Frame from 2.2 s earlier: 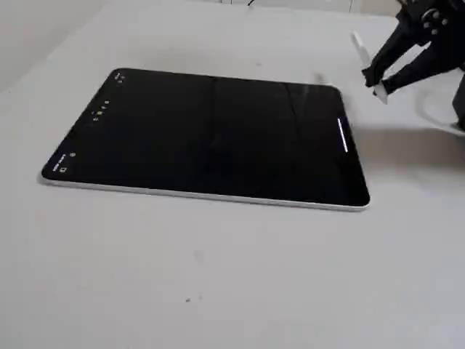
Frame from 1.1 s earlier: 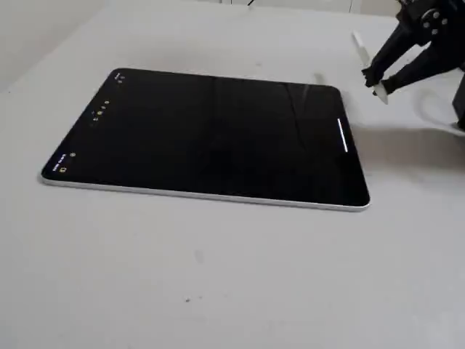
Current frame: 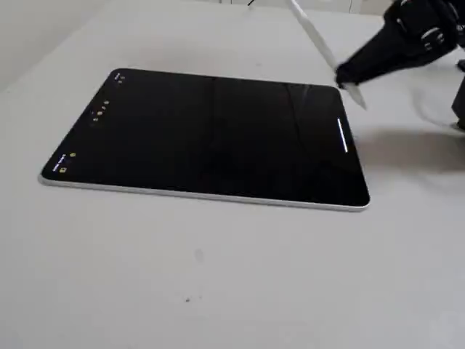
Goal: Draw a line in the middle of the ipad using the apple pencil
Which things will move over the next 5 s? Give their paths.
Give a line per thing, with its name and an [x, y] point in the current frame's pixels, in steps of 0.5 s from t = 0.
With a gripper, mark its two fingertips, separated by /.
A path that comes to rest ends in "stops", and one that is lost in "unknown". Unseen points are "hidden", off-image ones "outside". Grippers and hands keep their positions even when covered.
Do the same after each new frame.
white Apple Pencil: [327, 54] [281, 24] [212, 30] [169, 53] [160, 56] [152, 58] [172, 59] [193, 59] [219, 60] [247, 61] [247, 61]
black robot gripper: [339, 75]/[341, 82] [280, 44]/[283, 38] [212, 56]/[214, 49] [172, 90]/[174, 81] [164, 95]/[166, 85] [156, 99]/[158, 89] [176, 101]/[178, 91] [197, 103]/[197, 93] [222, 104]/[223, 94] [248, 104]/[250, 95] [248, 104]/[250, 95]

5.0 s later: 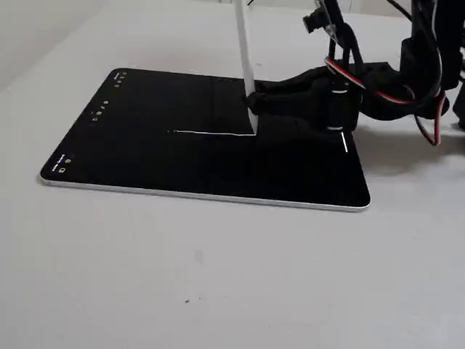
white Apple Pencil: [247, 61] [248, 60] hidden hidden hidden [364, 58] [364, 83] stops
black robot gripper: [248, 104]/[250, 95] [248, 102]/[250, 92] outside outside outside [367, 68]/[376, 83] [366, 95]/[376, 107] stops

